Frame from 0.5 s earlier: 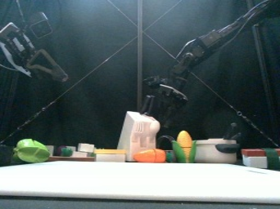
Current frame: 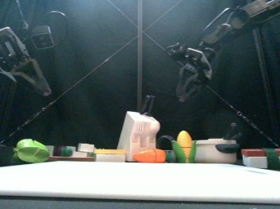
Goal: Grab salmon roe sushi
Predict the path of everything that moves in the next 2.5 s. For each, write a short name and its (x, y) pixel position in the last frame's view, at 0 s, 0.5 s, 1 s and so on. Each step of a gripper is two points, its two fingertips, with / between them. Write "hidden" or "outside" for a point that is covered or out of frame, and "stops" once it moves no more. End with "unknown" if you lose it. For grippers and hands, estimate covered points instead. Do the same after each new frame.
left gripper: (47, 94)/(43, 93) (34, 109)/(30, 107) (21, 125)/(18, 122) (14, 147)/(14, 142) (8, 158)/(10, 153) (3, 164)/(7, 158)
right gripper: (182, 101)/(178, 96) (186, 103)/(183, 99) (190, 106)/(186, 102) (191, 111)/(187, 107) (191, 114)/(187, 110) (191, 116)/(187, 112)

